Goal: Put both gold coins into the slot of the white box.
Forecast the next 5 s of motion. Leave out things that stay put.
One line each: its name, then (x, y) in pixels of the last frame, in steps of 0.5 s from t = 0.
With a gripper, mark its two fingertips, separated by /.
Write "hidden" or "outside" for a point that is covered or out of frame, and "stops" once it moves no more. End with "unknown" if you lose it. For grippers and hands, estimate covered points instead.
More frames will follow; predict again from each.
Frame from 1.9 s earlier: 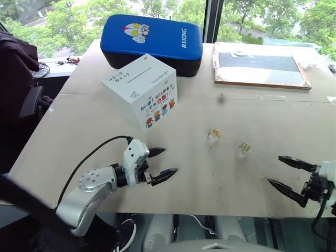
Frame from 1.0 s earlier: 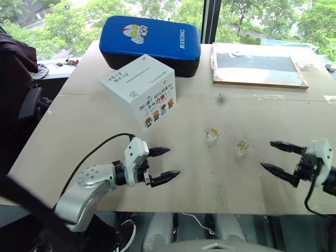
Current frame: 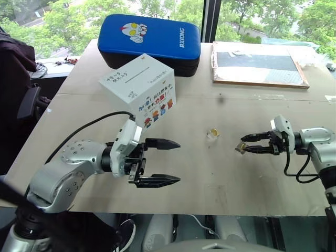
gold coin: (242, 146) (242, 146) (241, 147) (237, 135) (209, 101) (199, 91) (197, 93) (196, 93) (187, 83) (153, 72) (135, 71)
left gripper: (181, 146)/(181, 179) (178, 145)/(180, 176) (177, 141)/(181, 170) (179, 126)/(187, 150) (193, 100)/(197, 103) (197, 92)/(199, 91) (196, 88)/(199, 84) (194, 87)/(196, 83) (187, 74)/(189, 71) (157, 62)/(158, 63) (139, 62)/(140, 64)
right gripper: (240, 139)/(243, 149) (238, 141)/(240, 151) (238, 145)/(239, 149) (237, 133)/(236, 137) (209, 101)/(207, 100) (200, 94)/(199, 92) (197, 95)/(196, 94) (195, 95)/(194, 93) (204, 101)/(200, 104) (219, 87)/(210, 102) (225, 83)/(215, 104)

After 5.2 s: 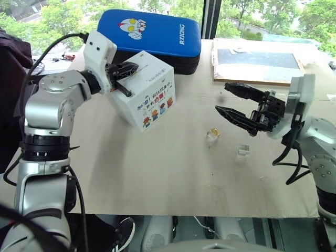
gold coin: (214, 132) (214, 132) (212, 131) (212, 131) (212, 131) (212, 131) (212, 131) (207, 119) (201, 101) (196, 88) (196, 88)
left gripper: (138, 65)/(139, 66) (133, 62)/(141, 70) (151, 72)/(160, 89) (153, 113)/(159, 131) (158, 117)/(163, 135) (162, 118)/(167, 136) (164, 120)/(170, 137) (169, 111)/(175, 126) (182, 94)/(187, 101) (194, 81)/(196, 78) (196, 81)/(198, 78)
right gripper: (224, 86)/(215, 107) (224, 83)/(215, 104) (210, 118)/(199, 131) (208, 125)/(207, 128) (212, 125)/(209, 128) (215, 124)/(209, 128) (215, 125)/(208, 130) (208, 116)/(206, 119) (203, 98)/(201, 100) (199, 85)/(197, 85) (197, 85)/(196, 85)

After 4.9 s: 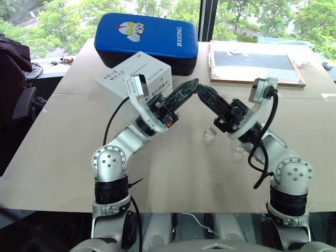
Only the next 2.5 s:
gold coin: (196, 88) (195, 87) (160, 77) (141, 71) hidden hidden
left gripper: (196, 82)/(198, 79) (194, 79)/(195, 77) (162, 70)/(163, 70) (145, 64)/(146, 66) (134, 65)/(136, 67) (136, 58)/(149, 67)
right gripper: (198, 85)/(196, 85) (195, 86)/(193, 85) (206, 85)/(199, 94) (212, 85)/(203, 99) (212, 87)/(203, 101) (213, 89)/(204, 102)

